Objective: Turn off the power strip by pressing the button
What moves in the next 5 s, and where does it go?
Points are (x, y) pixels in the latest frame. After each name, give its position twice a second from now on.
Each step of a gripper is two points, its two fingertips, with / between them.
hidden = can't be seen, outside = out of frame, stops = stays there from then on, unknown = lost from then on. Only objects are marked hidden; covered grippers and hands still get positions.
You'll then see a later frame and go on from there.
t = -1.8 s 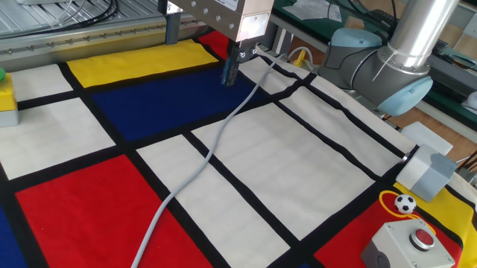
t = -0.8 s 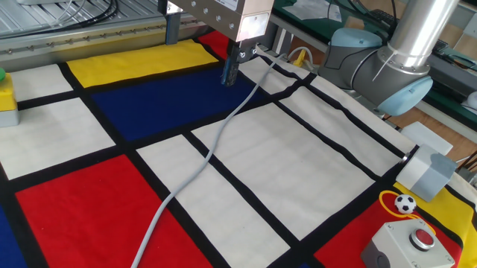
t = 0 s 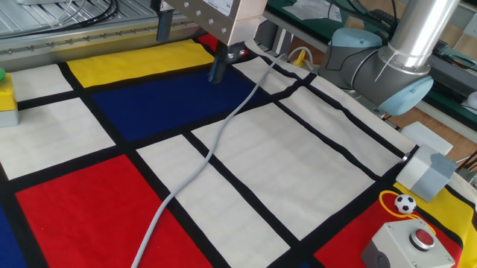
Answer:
robot gripper: (162, 40)/(214, 82) (164, 45)/(201, 77) (176, 64)/(192, 76) (182, 75)/(189, 78) (183, 78)/(189, 81) (184, 81)/(191, 84) (187, 84)/(193, 87) (187, 84)/(193, 87) (187, 84)/(194, 88) (185, 92)/(191, 96) (162, 121)/(169, 125)

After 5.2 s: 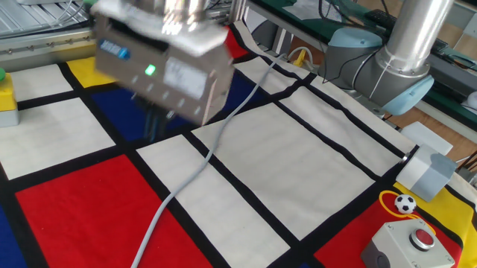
robot gripper: (148, 138)/(156, 142) (123, 181)/(132, 186) (121, 229)/(131, 235) outside outside outside outside outside outside outside outside

